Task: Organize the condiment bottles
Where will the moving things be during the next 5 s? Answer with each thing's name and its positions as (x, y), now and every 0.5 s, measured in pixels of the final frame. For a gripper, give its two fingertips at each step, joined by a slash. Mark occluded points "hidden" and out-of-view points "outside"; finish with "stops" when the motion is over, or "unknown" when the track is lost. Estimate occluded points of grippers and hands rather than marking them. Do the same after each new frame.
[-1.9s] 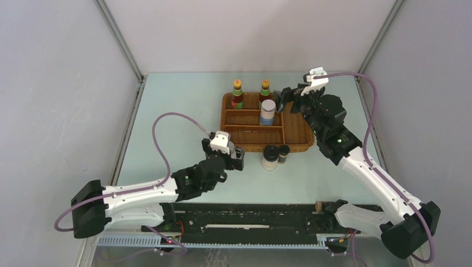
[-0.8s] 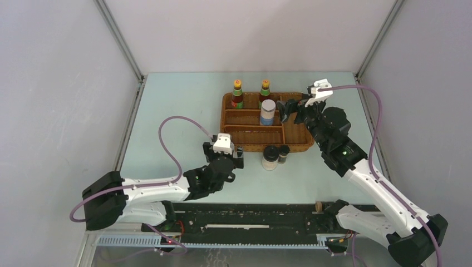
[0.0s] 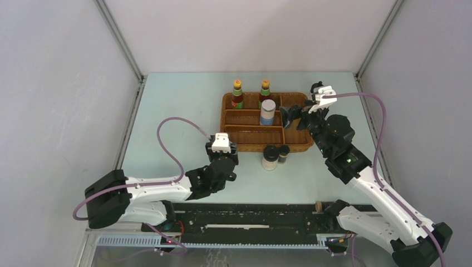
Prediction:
silver-lidded jar with blue label: hidden hidden hidden hidden hidden (233, 119) (235, 115) stops
robot's left gripper: (220, 145)/(234, 145) (220, 145)/(234, 145) (218, 142)/(232, 143) (217, 133)/(232, 134) (218, 114)/(233, 116) (227, 101)/(240, 104) (231, 98)/(244, 101) (232, 95)/(245, 98) (232, 93)/(245, 96) (231, 101)/(243, 104) (231, 103)/(243, 106)
robot's right gripper: (281, 107)/(304, 101) (282, 108)/(305, 101) (283, 109)/(306, 103) (285, 112)/(308, 105) (287, 114)/(310, 109) (286, 114)/(309, 109) (286, 112)/(309, 107) (284, 111)/(306, 106) stops

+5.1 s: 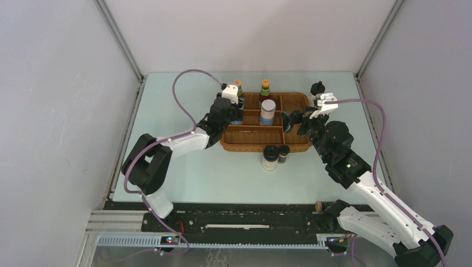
robot's left gripper: (231, 104)/(243, 107) (230, 104)/(243, 107) (227, 106)/(244, 109) (226, 99)/(245, 102) (228, 109)/(248, 112) (225, 129)/(246, 132) (210, 134)/(230, 134) (205, 134)/(224, 133) (205, 134)/(225, 132) (201, 135)/(220, 133) (202, 135)/(221, 133)
robot's right gripper: (282, 112)/(304, 107) (282, 112)/(304, 108) (282, 112)/(304, 108) (283, 117)/(305, 112) (292, 122)/(314, 121) (299, 125)/(322, 126) (298, 125)/(321, 126) (296, 123)/(319, 125) (295, 123)/(318, 124) (292, 122)/(315, 123) (291, 122)/(314, 123)

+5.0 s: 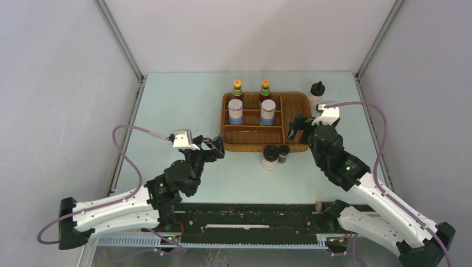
robot's left gripper: (203, 135)/(222, 134) (212, 138)/(230, 137) (209, 140)/(228, 140) (205, 143)/(224, 142) (204, 138)/(223, 137) (208, 137)/(228, 137) (213, 130)/(234, 131) (213, 126)/(232, 127) (214, 123)/(233, 124) stops
robot's right gripper: (291, 122)/(314, 123) (291, 124)/(314, 124) (291, 122)/(314, 122) (290, 125)/(314, 124) (301, 122)/(326, 123) (309, 101)/(332, 107) (313, 86)/(333, 93) (310, 79)/(329, 86) (311, 82)/(329, 88) (312, 83)/(329, 89) (310, 86)/(327, 92)

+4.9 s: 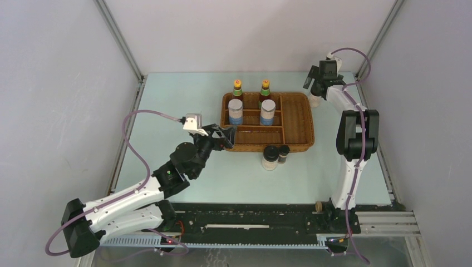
white shaker with black cap: (316, 94) (317, 95) (318, 95) (318, 96) (319, 94) (320, 90) (313, 92) (303, 96) (285, 111) (267, 124) (253, 130)
robot's left gripper: (216, 124)/(235, 125) (217, 124)/(235, 124) (217, 124)/(235, 125) (215, 127)/(233, 128) (214, 127)/(231, 128) (213, 128)/(230, 129) (209, 129)/(226, 129) stops
robot's right gripper: (310, 85)/(328, 91) (313, 87)/(328, 92) (316, 87)/(328, 91) (316, 88)/(328, 92) (316, 85)/(329, 90) (319, 81)/(332, 86) (313, 82)/(327, 87) (300, 87)/(315, 90) (281, 102)/(298, 101) (259, 118)/(275, 114) (244, 125)/(259, 120)

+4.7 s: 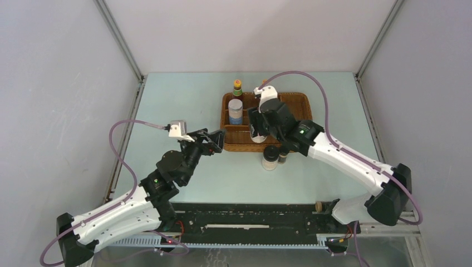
white shaker with black cap: (259, 131) (247, 130) (238, 131) (236, 131) stops
robot's left gripper: (208, 129)/(224, 128) (207, 129)/(224, 129) (206, 129)/(224, 129) (206, 130)/(224, 131) (206, 131)/(224, 132) (206, 132)/(224, 133) (206, 133)/(224, 134) (207, 133)/(225, 134) (206, 133)/(225, 134) (206, 134)/(225, 135) (207, 137)/(227, 139)
robot's right gripper: (251, 125)/(266, 119) (238, 125)/(252, 118) (229, 126)/(242, 119) (228, 127)/(240, 121) (227, 127)/(239, 121) (229, 130)/(241, 124) (229, 130)/(241, 124) (228, 130)/(241, 124) (227, 131)/(241, 124) (226, 130)/(241, 123) (229, 124)/(244, 116)

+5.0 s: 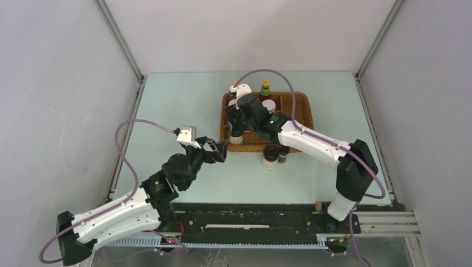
robot's left gripper: (208, 137)/(228, 139) (232, 138)/(251, 150) (254, 148)/(268, 165) (258, 152)/(270, 170) (264, 144)/(276, 162) (266, 144)/(277, 161) (267, 145)/(277, 161) (270, 146)/(277, 158) (270, 148)/(278, 160) (267, 149)/(276, 160) (267, 139)/(277, 150)
robot's right gripper: (229, 123)/(245, 116) (273, 89)/(293, 89) (299, 97)/(318, 101) (303, 100)/(321, 104) (303, 100)/(321, 104) (304, 98)/(322, 103) (303, 100)/(321, 104) (303, 100)/(322, 104) (303, 100)/(322, 104) (307, 103)/(326, 107) (307, 105)/(326, 108)

